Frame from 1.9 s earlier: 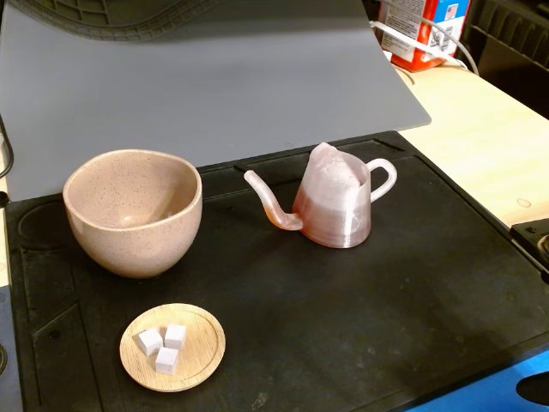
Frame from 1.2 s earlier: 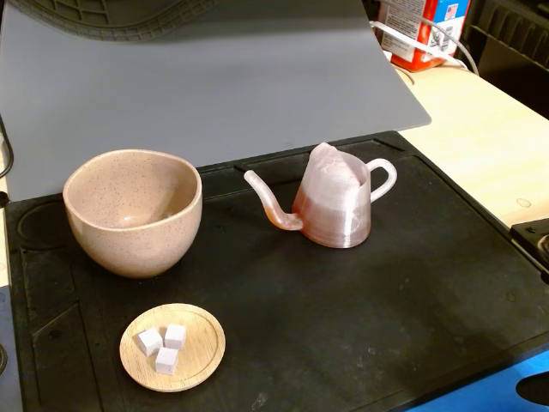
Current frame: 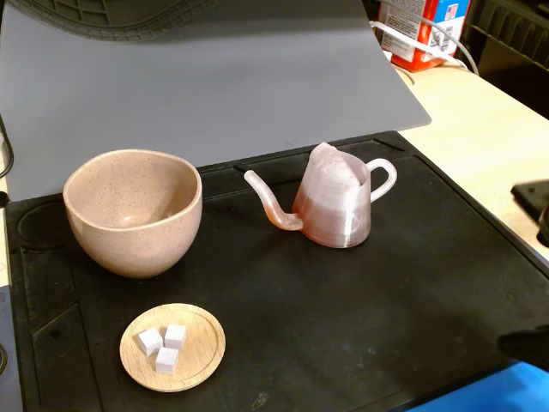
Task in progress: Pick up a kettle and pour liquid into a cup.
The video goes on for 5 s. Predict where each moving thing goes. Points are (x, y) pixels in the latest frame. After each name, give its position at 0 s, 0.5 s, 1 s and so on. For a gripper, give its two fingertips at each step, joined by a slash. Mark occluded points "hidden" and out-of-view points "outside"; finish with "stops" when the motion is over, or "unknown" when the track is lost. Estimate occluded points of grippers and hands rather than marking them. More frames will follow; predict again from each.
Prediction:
translucent pink kettle: (330, 199) (330, 199) (330, 199) (330, 199) (330, 199) (330, 199) (330, 199) (330, 199) (329, 199) (329, 161) (289, 132)
gripper: (545, 367)/(544, 367) (471, 221)/(470, 220) (426, 192)/(402, 200) (396, 168)/(374, 180) (381, 156)/(361, 169) (383, 164)/(363, 176) (376, 163)/(357, 177) (381, 162)/(362, 176) (385, 160)/(382, 162) (385, 106)/(383, 108) (343, 75)/(340, 77)

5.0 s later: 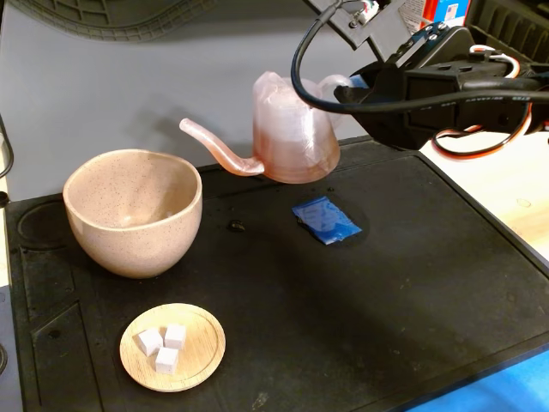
translucent pink kettle: (289, 132) (277, 96) (273, 115) (255, 112) (256, 108) (260, 104) (288, 112) (323, 186) (321, 195) (316, 195) (315, 203)
gripper: (343, 75)/(340, 77) (321, 40)/(319, 42) (314, 39)/(312, 41) (296, 25)/(294, 29) (281, 20)/(279, 23) (275, 15)/(274, 18) (342, 66)/(341, 68) (370, 123)/(368, 125) (367, 147)/(365, 148) (366, 150)/(364, 151) (366, 160)/(357, 166)

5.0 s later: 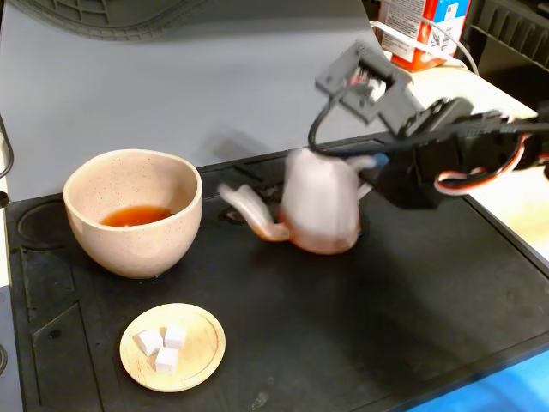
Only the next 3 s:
gripper: (366, 160)/(357, 166) (365, 168)/(341, 186) (390, 191)/(365, 210) (437, 99)/(437, 99) (479, 149)/(479, 149) (528, 349)/(528, 349) outside

